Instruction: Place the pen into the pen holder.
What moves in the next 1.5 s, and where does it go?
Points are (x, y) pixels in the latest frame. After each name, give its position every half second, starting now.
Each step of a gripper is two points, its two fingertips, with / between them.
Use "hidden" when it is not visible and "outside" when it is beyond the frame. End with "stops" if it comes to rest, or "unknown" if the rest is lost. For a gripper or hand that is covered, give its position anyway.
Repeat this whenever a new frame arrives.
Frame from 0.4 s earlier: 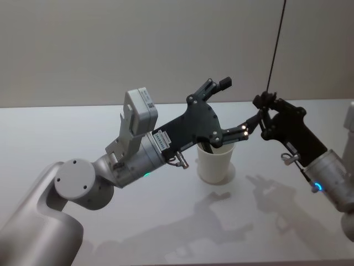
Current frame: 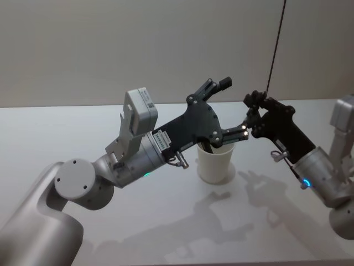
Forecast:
black pen: (247, 120) (235, 122) hidden hidden
robot's right gripper: (246, 97)/(251, 95) (233, 98)/(238, 95) (219, 101)/(234, 93) (212, 104)/(240, 89)

